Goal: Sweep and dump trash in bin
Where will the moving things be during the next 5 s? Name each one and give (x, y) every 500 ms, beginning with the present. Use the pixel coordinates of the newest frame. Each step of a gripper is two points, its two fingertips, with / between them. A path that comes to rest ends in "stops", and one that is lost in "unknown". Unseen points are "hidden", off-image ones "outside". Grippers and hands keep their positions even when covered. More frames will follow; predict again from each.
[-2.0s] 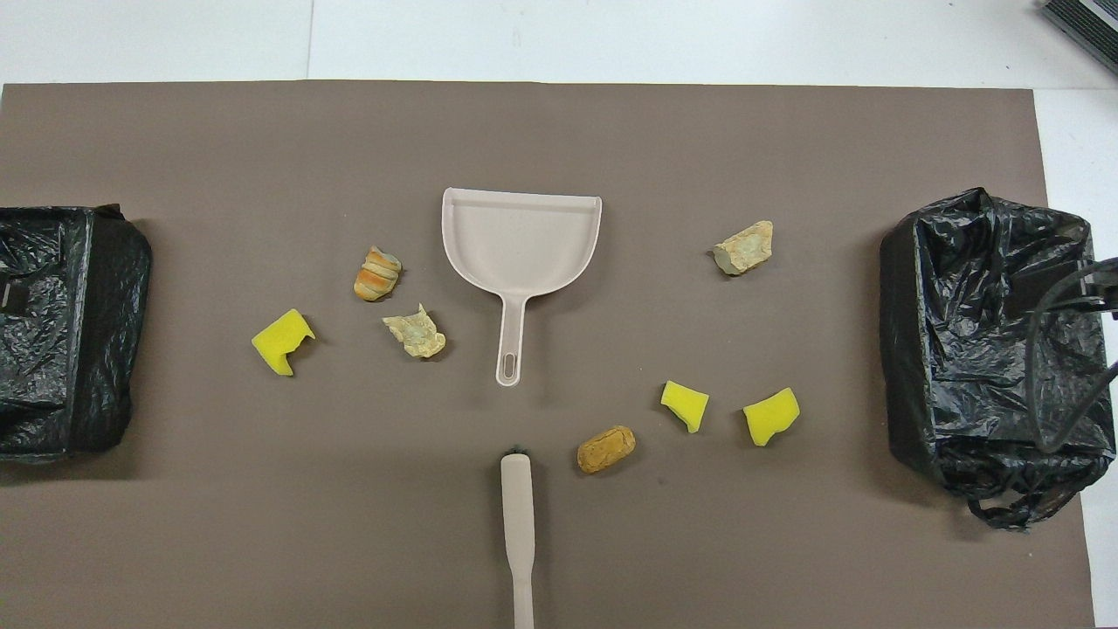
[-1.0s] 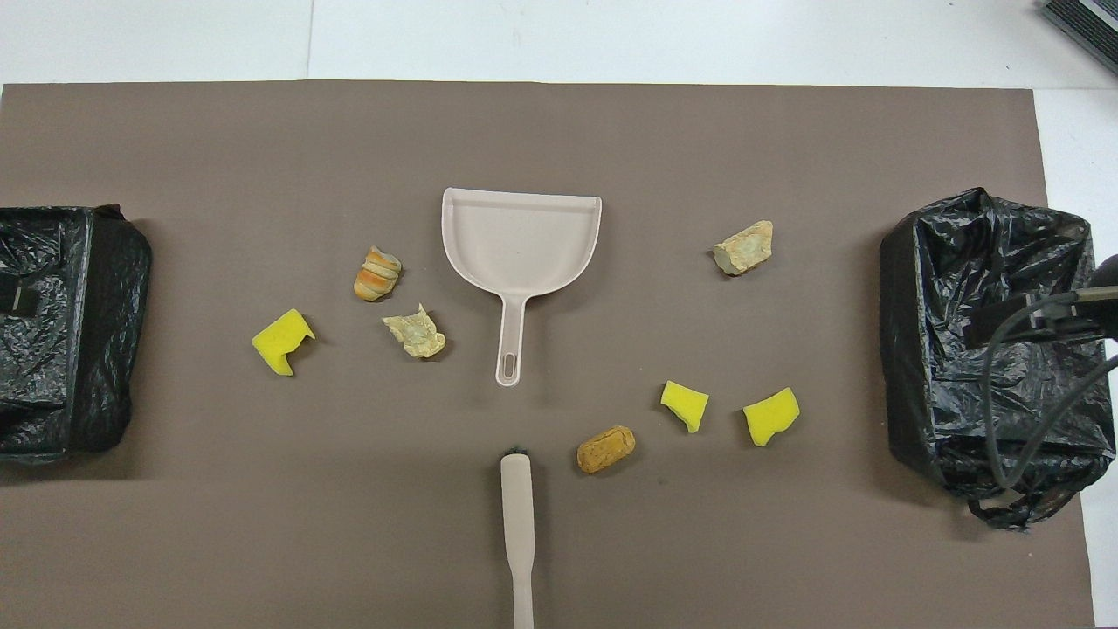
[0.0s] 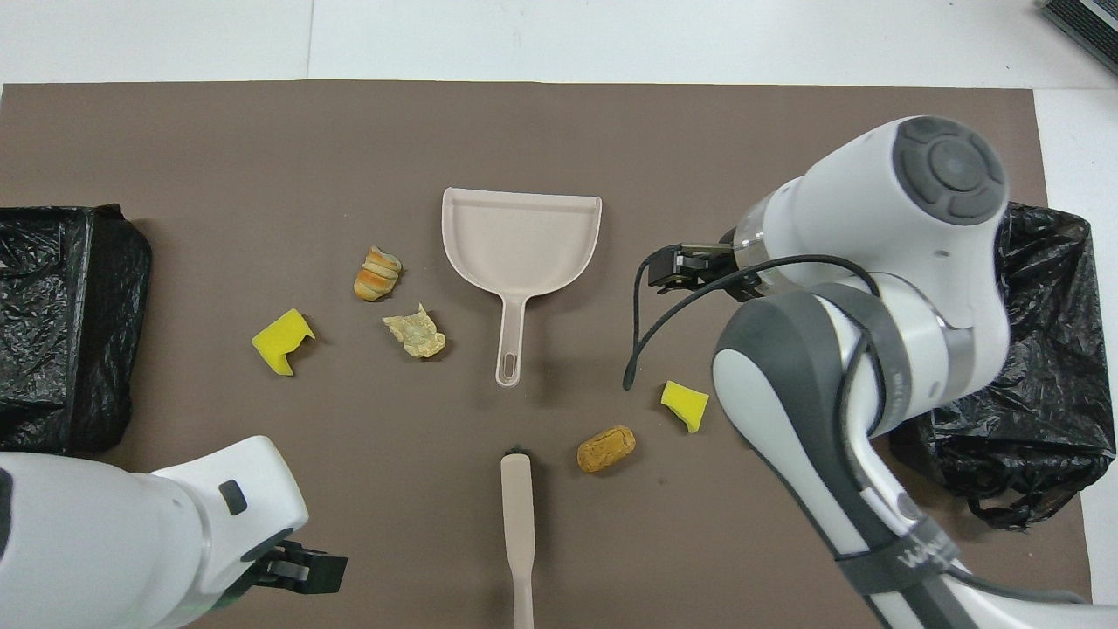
beige dustpan: (521, 255) (521, 255) (521, 255) (521, 255) (523, 255) (536, 245) (563, 229) (587, 250) (582, 285) (575, 339) (565, 344)
beige hand brush: (519, 542) (519, 542) (519, 542) (519, 542) (519, 542) (519, 542) (502, 521) (474, 486) (394, 433) (202, 349) (208, 343)
robot's left gripper: (318, 560)/(224, 541) (423, 596)/(339, 585) (484, 612)/(407, 604) (537, 623)/(465, 620) (548, 619)/(480, 620) (545, 623)/(485, 623) (528, 624)/(509, 624) (471, 549)/(451, 549) (332, 466)/(311, 467) (198, 414)/(178, 416) (202, 406)/(183, 406)
robot's right gripper: (736, 290)/(663, 282) (631, 297)/(561, 288) (558, 303)/(494, 289) (532, 332)/(480, 326) (527, 339)/(503, 337) (556, 313)/(534, 314) (640, 267)/(621, 278) (676, 280)/(664, 299) (682, 292)/(680, 314) (671, 311)/(672, 334) (656, 324)/(655, 347)

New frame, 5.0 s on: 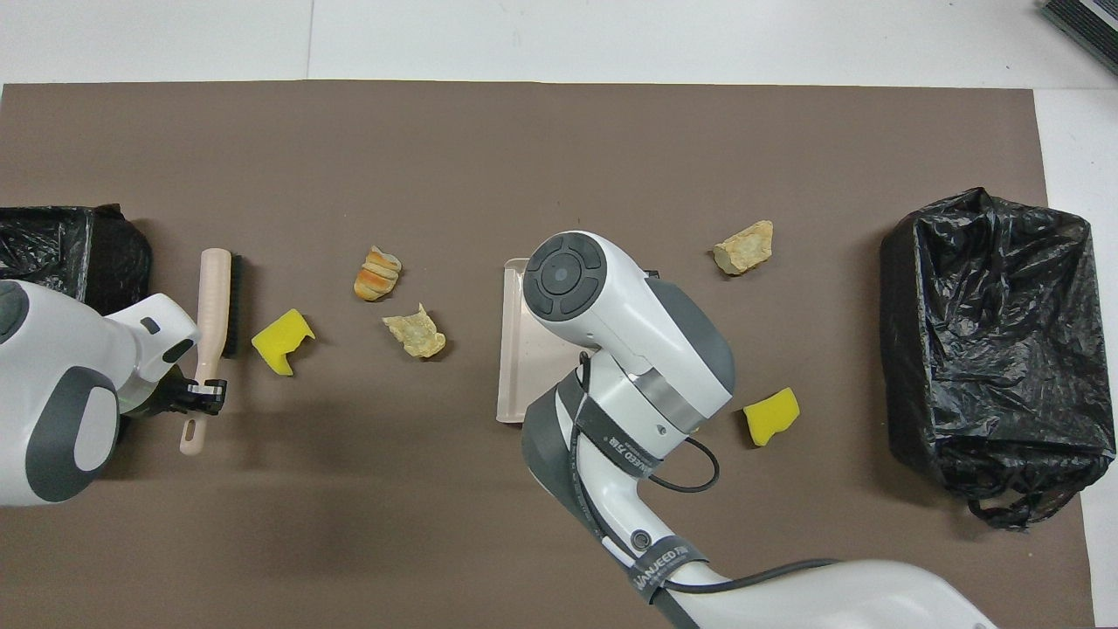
beige dustpan: (564, 344) (564, 344) (564, 344) (565, 344) (566, 342) (566, 342) (554, 334) (554, 334) (562, 356) (571, 372) (574, 368)
beige hand brush: (210, 342) (275, 331) (366, 330) (447, 358) (488, 387) (423, 401) (341, 428) (370, 406) (441, 387) (486, 391) (498, 396)
striped croissant piece: (377, 274) (383, 274) (410, 278) (486, 304) (544, 333) (539, 330) (529, 318) (529, 318) (538, 342) (558, 357) (562, 350)
pale croissant piece: (414, 332) (414, 332) (429, 339) (488, 365) (520, 382) (491, 370) (458, 370) (458, 370) (483, 386) (555, 419) (565, 415)
yellow sponge piece: (281, 341) (319, 347) (370, 356) hidden hidden hidden (405, 377) (409, 376) (456, 360) (532, 388) (543, 386)
robot's left gripper: (206, 404)/(186, 405) (277, 387)/(259, 386) (368, 388)/(351, 386) (455, 421)/(437, 420) (507, 444)/(489, 444) (429, 467)/(409, 468) (352, 488)/(332, 492) (390, 461)/(372, 466) (466, 438)/(449, 444) (515, 450)/(497, 455) (528, 458)/(510, 462)
robot's right gripper: (657, 324)/(656, 347) (658, 324)/(657, 347) (659, 324)/(657, 347) (659, 324)/(658, 347) (662, 323)/(660, 346) (660, 322)/(659, 345) (656, 322)/(654, 344) (656, 324)/(654, 346) (663, 345)/(661, 367) (673, 364)/(672, 387) (675, 353)/(674, 375)

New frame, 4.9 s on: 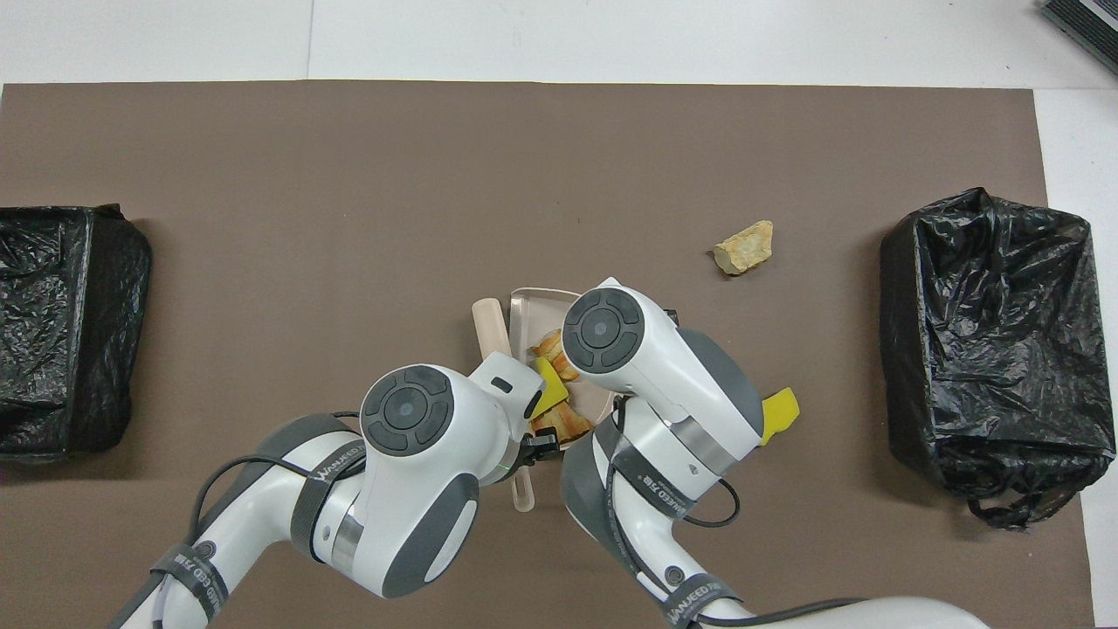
beige dustpan: (571, 372) (583, 353) (607, 338) (696, 327) (844, 317) (967, 314) (1064, 327) (1097, 324) (1103, 326) (1032, 317) (910, 301)
beige hand brush: (503, 397) (477, 391) (437, 416) (469, 483) (503, 538) (518, 556) (523, 550) stops
striped croissant piece: (559, 355) (571, 334) (595, 319) (679, 310) (821, 301) (944, 298) (1037, 310) (1033, 308) (965, 315) hidden hidden
pale croissant piece: (561, 419) (581, 399) (607, 385) (698, 380) (837, 369) (962, 368) (1056, 382) (1047, 377) (978, 377) hidden hidden
yellow sponge piece: (543, 388) (543, 381) (565, 368) (652, 362) (792, 348) (915, 346) (999, 359) (956, 368) (943, 373) hidden hidden
robot's left gripper: (527, 453)/(509, 458) (500, 452)/(481, 455) (452, 480)/(431, 483) (480, 549)/(459, 550) (522, 626)/(503, 627) outside outside (546, 620)/(511, 622) (497, 499)/(422, 503) (294, 370)/(210, 370) (126, 332)/(23, 325)
robot's right gripper: (672, 358)/(672, 381) (686, 343)/(684, 365) (717, 327)/(715, 350) (820, 312)/(820, 337) (984, 303)/(984, 328) (1116, 302)/(1116, 328) outside outside outside outside (1066, 317)/(1058, 345)

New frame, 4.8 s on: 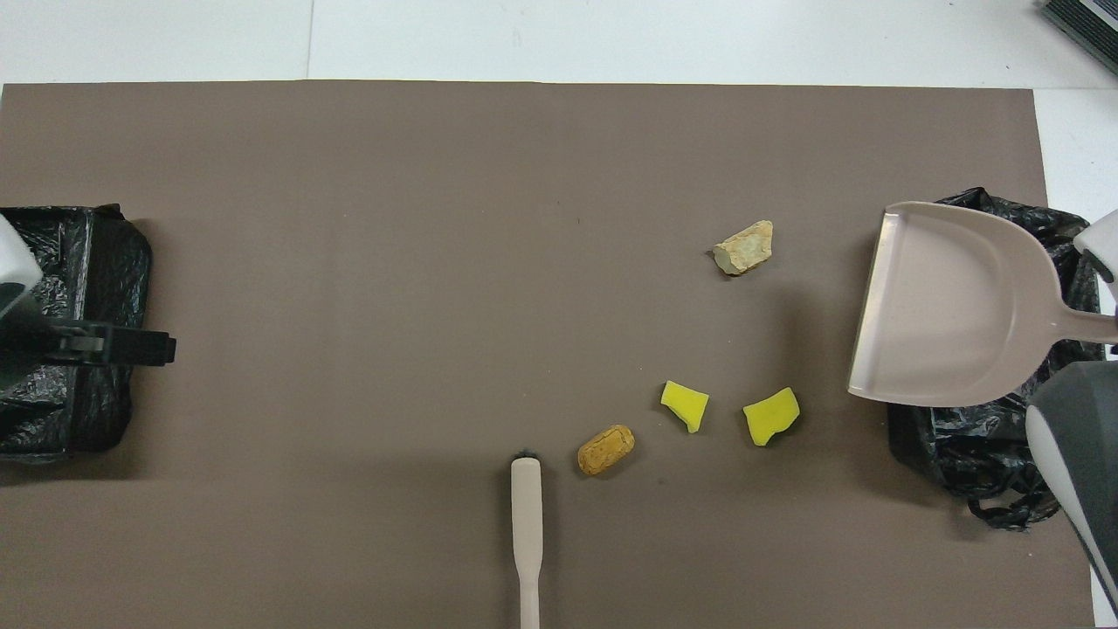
beige dustpan: (961, 309) (819, 287) (704, 269) (626, 285) (562, 282) (520, 292) (508, 301) stops
robot's left gripper: (156, 345)/(57, 340) (110, 304)/(4, 297) (101, 293)/outside (68, 295)/outside (71, 297)/outside (54, 302)/outside (58, 306)/outside (80, 333)/outside (280, 354)/(187, 340) (429, 361)/(348, 356) (523, 386)/(453, 386)
robot's right gripper: outside (955, 320)/(943, 345) (788, 360)/(767, 374) (651, 395)/(626, 399) (557, 371)/(534, 369) (520, 383)/(497, 382) (536, 392)/(485, 391) (539, 468)/(469, 475) (549, 577)/(481, 579) outside/(491, 620) (549, 627)/(511, 622)

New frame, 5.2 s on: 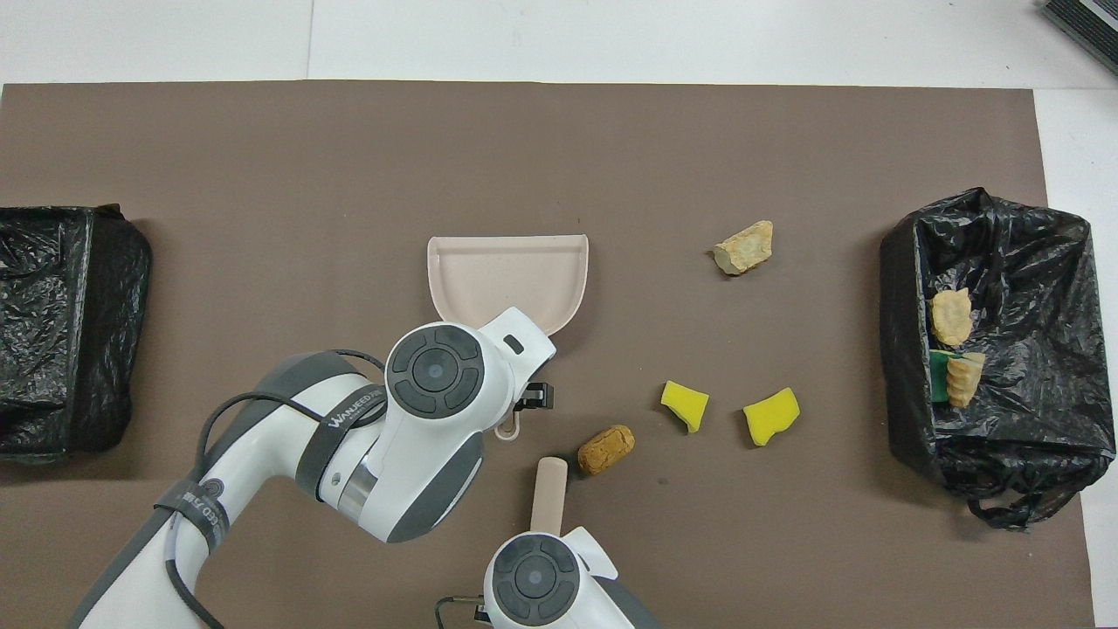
beige dustpan: (508, 301) (508, 301) (508, 301) (510, 308) (505, 325) (513, 378) (522, 423) (524, 419) (526, 416) (524, 409) (527, 402)
beige hand brush: (543, 549) (581, 525) (657, 521) (727, 472) (813, 420) (819, 437) (790, 460) (703, 461) (616, 463) (605, 473) (694, 433)
brown nugget: (606, 449) (622, 449) (660, 449) (660, 422) (662, 424) (662, 425) (661, 424) (602, 399) (542, 373) (518, 362) (514, 350)
small yellow sponge piece: (685, 405) (685, 405) (685, 405) (688, 402) (693, 400) (693, 400) (693, 400) (638, 380) (584, 361) (564, 373) (566, 366)
yellow sponge piece: (770, 416) (770, 416) (770, 416) (770, 416) (770, 416) (764, 418) (743, 423) (657, 419) (571, 416) (543, 442) (543, 438)
robot's left gripper: (527, 395)/(460, 394) (527, 391)/(468, 391) (523, 395)/(481, 393) (493, 392)/(471, 386) (444, 410)/(426, 395) (419, 462)/(406, 441) (421, 484)/(411, 462) (423, 474)/(415, 452) (419, 467)/(412, 445) (424, 459)/(417, 437) (424, 450)/(417, 428)
robot's right gripper: (541, 622)/(522, 619) (583, 599)/(563, 597) (665, 599)/(645, 598) (719, 529)/(698, 528) (835, 485)/(813, 486) (851, 511)/(830, 513) (793, 528)/(773, 527) (702, 532)/(683, 526) (611, 529)/(593, 527) (626, 542)/(609, 550) (738, 505)/(718, 512)

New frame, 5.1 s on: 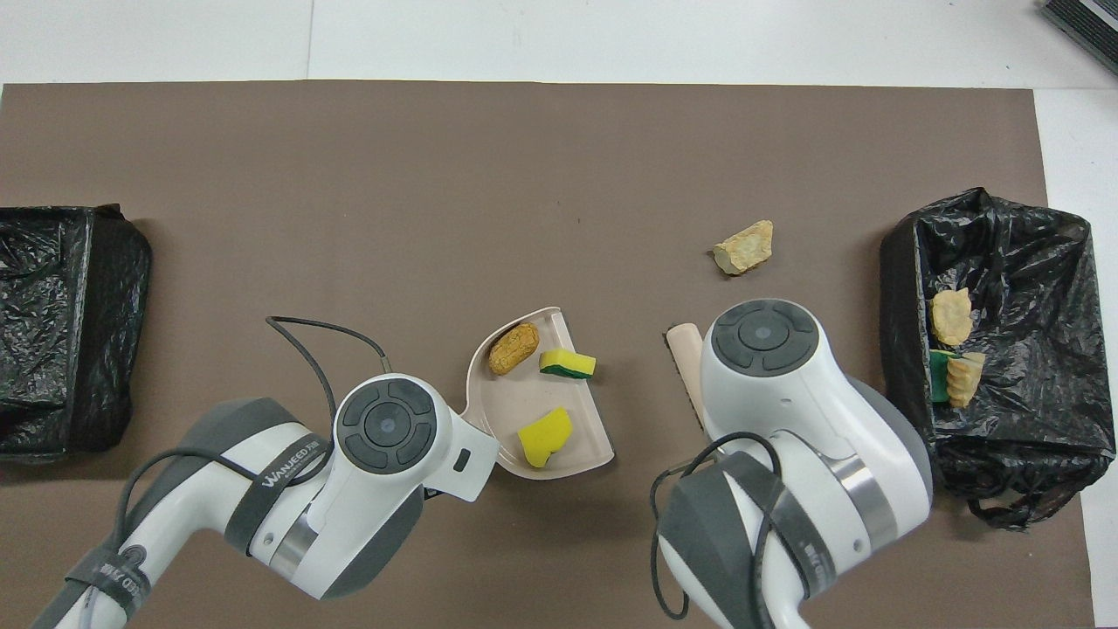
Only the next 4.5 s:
beige dustpan: (528, 400) (525, 399) (521, 394) (519, 390) (519, 390) (519, 390) (519, 390) (517, 388) (510, 385) (497, 382)
beige hand brush: (720, 421) (782, 333) (785, 294) (733, 306) (679, 350) (694, 340) (672, 347) (611, 401) (611, 404) (703, 359)
brown nugget: (514, 348) (511, 346) (506, 342) (501, 339) (501, 339) (501, 339) (501, 339) (500, 338) (496, 333) (486, 328)
small yellow sponge piece: (568, 363) (566, 361) (560, 355) (557, 351) (556, 353) (554, 355) (532, 367) (497, 389) (485, 394) (475, 383)
yellow sponge piece: (545, 435) (543, 433) (540, 427) (540, 423) (540, 423) (540, 423) (539, 424) (529, 426) (515, 425) (500, 419)
beige bread chunk: (744, 248) (744, 248) (744, 248) hidden hidden (604, 334) (586, 344) (545, 363) (524, 369) (520, 366)
robot's left gripper: (422, 449)/(415, 427) (421, 447)/(413, 426) (418, 445)/(409, 424) (418, 446)/(409, 425) (418, 446)/(409, 425) (418, 445)/(409, 425) (418, 445)/(409, 424) (418, 445)/(409, 424) (406, 435)/(399, 414) (392, 424)/(386, 402)
robot's right gripper: (757, 486)/(738, 493) (839, 383)/(818, 390) (819, 316)/(800, 321) (772, 335)/(754, 341) (687, 394)/(671, 403) (764, 361)/(747, 372) (726, 367)/(713, 380) (659, 444)/(647, 458) (659, 448)/(646, 462) (738, 403)/(723, 415)

